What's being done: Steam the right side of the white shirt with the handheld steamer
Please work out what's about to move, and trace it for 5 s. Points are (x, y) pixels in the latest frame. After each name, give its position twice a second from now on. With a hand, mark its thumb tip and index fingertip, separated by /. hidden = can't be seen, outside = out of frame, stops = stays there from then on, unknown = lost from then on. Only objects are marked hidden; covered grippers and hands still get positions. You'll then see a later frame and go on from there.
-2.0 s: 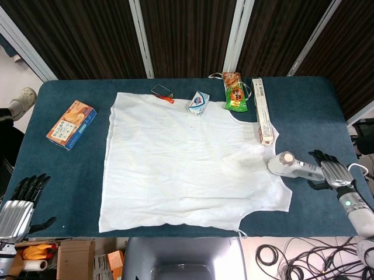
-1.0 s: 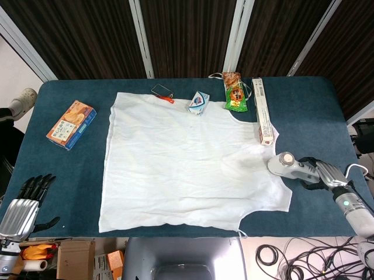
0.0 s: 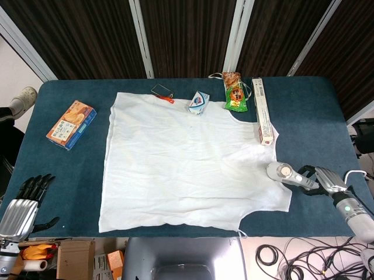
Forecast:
white handheld steamer: (290, 176) (291, 176) (293, 180) (290, 178) (288, 165) (254, 154) (231, 155) (221, 165) (212, 188) (217, 181) (227, 169)
right robot hand: (300, 187)/(297, 173) (301, 188)/(299, 174) (300, 187)/(299, 176) (294, 183)/(297, 172) (292, 171)/(296, 160) (260, 159)/(263, 148) (237, 159)/(238, 148) (227, 169)/(228, 157) (219, 191)/(217, 179) (224, 184)/(223, 173) (233, 174)/(233, 162)

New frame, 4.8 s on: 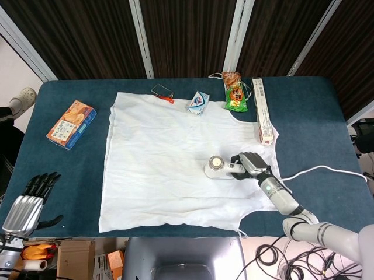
white handheld steamer: (225, 168) (229, 170) (232, 180) (238, 185) (256, 168) (275, 166) (290, 171) (299, 173) (303, 174) (306, 175) (307, 176)
right robot hand: (231, 173)/(231, 162) (236, 175)/(236, 164) (239, 184)/(239, 173) (245, 189)/(244, 178) (261, 172)/(263, 161) (280, 171)/(283, 160) (295, 176)/(298, 165) (303, 179)/(306, 167) (312, 180)/(316, 157) (323, 184)/(328, 152) (331, 192)/(338, 158)

